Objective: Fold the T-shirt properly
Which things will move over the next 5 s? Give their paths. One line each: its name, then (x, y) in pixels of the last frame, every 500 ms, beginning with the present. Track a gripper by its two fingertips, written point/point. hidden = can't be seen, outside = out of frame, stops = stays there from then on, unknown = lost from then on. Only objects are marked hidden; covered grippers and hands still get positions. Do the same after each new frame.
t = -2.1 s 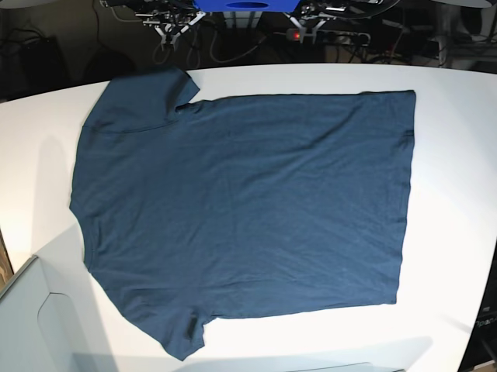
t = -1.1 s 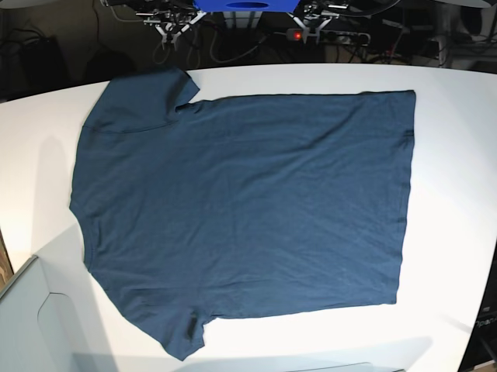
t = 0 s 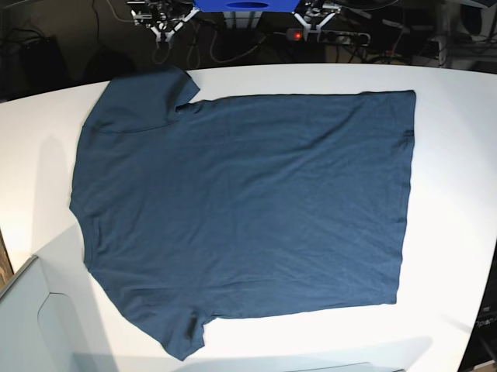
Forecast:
robot's left gripper: (309, 8)/(309, 8) (309, 8)/(309, 8) (311, 9)/(311, 9) (331, 11)/(331, 11) (336, 24)/(336, 24) (361, 49)/(343, 45) (406, 76)/(385, 75) (425, 84)/(404, 87) (432, 93)/(412, 98) (425, 97)/(408, 101) (412, 101)/(411, 101)
robot's right gripper: (170, 17)/(169, 17) (170, 17)/(169, 17) (163, 21)/(163, 21) (157, 25)/(156, 25) (144, 31)/(143, 31) (141, 48)/(140, 49) (159, 65)/(132, 73) (147, 94)/(119, 100) (145, 94)/(118, 100) (120, 100)/(92, 105) (110, 102)/(81, 105)

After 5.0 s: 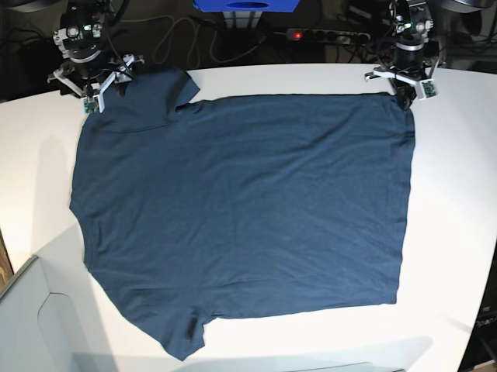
dark blue T-shirt: (237, 205) (237, 205) (236, 205) (235, 205) (234, 219) (234, 238) stops
robot's left gripper: (412, 101)/(411, 101) (412, 100)/(411, 100) (412, 100)/(411, 100) (426, 106)/(425, 106) (430, 137)/(429, 138) (431, 193)/(430, 194) (423, 200)/(422, 201) (421, 200)/(420, 200) (419, 194)/(418, 194) stops
robot's right gripper: (110, 102)/(81, 105) (111, 106)/(86, 108) (100, 106)/(99, 106) (88, 121)/(87, 121) (81, 176)/(80, 176) (84, 226)/(83, 226) (88, 242)/(88, 242) (115, 225)/(89, 228) (126, 227)/(100, 233) (110, 225)/(101, 226) (102, 238)/(101, 238)

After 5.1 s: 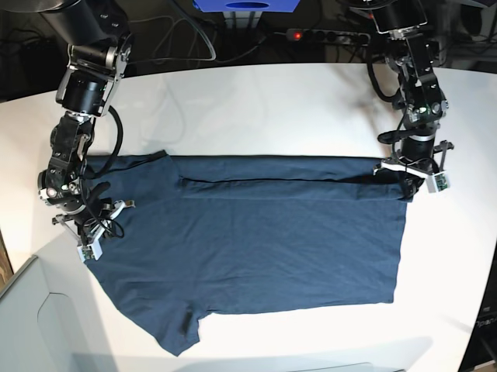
robot's right gripper: (105, 238)/(104, 239) (121, 224)/(96, 227) (109, 228)/(108, 228) (100, 254)/(99, 255) (120, 229)/(95, 231) (109, 229)/(108, 229) (104, 238)/(103, 238) (121, 224)/(96, 227) (109, 224)/(108, 225) (107, 251)/(106, 252) (115, 222)/(91, 225)

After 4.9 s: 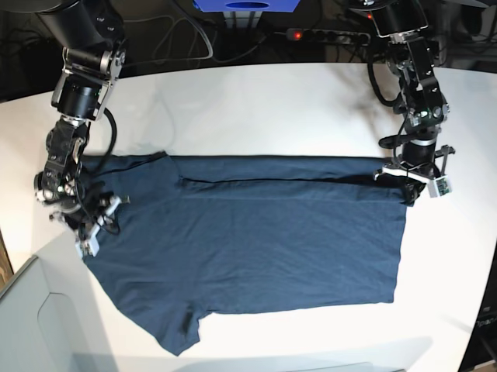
robot's left gripper: (421, 199)/(420, 199) (420, 199)/(419, 199) (420, 198)/(419, 199) (421, 197)/(420, 198) (421, 198)/(420, 198) (421, 197)/(420, 198) (421, 198)/(420, 198) (423, 205)/(422, 205) (423, 204)/(422, 204) (423, 198)/(414, 202) (434, 190)/(401, 204)
robot's right gripper: (109, 232)/(95, 234) (116, 218)/(100, 220) (110, 219)/(104, 220) (110, 229)/(87, 233) (108, 222)/(99, 224) (103, 227)/(102, 227) (103, 245)/(102, 245) (106, 255)/(105, 255) (116, 270)/(115, 270) (117, 257)/(110, 258) (107, 227)/(88, 232)

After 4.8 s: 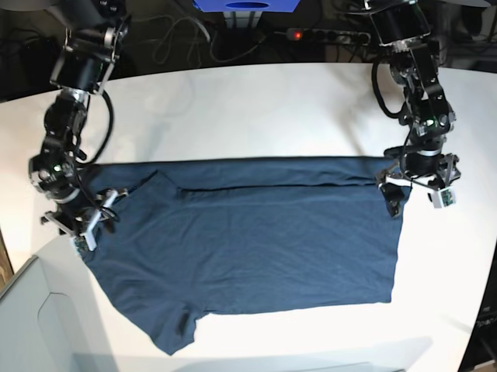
dark blue T-shirt: (232, 240) (232, 240) (232, 240) (232, 240) (232, 240) (232, 240) (232, 240) (231, 245) (233, 248) (234, 236) (231, 209)
robot's left gripper: (439, 201)/(405, 215) (425, 174)/(395, 187) (407, 171)/(396, 176) (407, 172)/(392, 179) (412, 180)/(396, 187) (419, 161)/(405, 169) (413, 166)/(403, 173) (412, 169)/(410, 170) (432, 211)/(430, 212) (423, 183)/(422, 183) (417, 140)/(415, 141)
robot's right gripper: (106, 238)/(88, 242) (88, 203)/(70, 207) (68, 202)/(48, 203) (81, 195)/(57, 196) (83, 194)/(60, 194) (85, 194)/(61, 194) (87, 193)/(63, 194) (73, 189)/(71, 189) (72, 251)/(69, 252) (78, 195)/(75, 196) (60, 157)/(58, 158)

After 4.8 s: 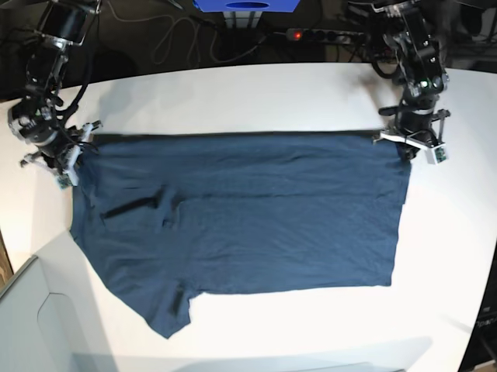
dark blue T-shirt: (231, 218) (230, 197) (229, 176) stops
robot's left gripper: (419, 159)/(417, 159) (412, 119)/(411, 119) (417, 97)/(415, 98) (434, 94)/(420, 101) (456, 154)/(437, 165) (451, 212)/(432, 225) (426, 231)/(406, 240) (412, 239)/(394, 245) (402, 241)/(401, 242) (402, 237)/(401, 237) (402, 234)/(401, 234)
robot's right gripper: (72, 172)/(70, 172) (62, 143)/(60, 144) (62, 136)/(60, 137) (71, 132)/(45, 143) (77, 199)/(49, 208) (98, 235)/(71, 245) (99, 226)/(72, 236) (101, 236)/(75, 245) (121, 280)/(97, 280) (109, 263)/(85, 263) (112, 257)/(91, 257)

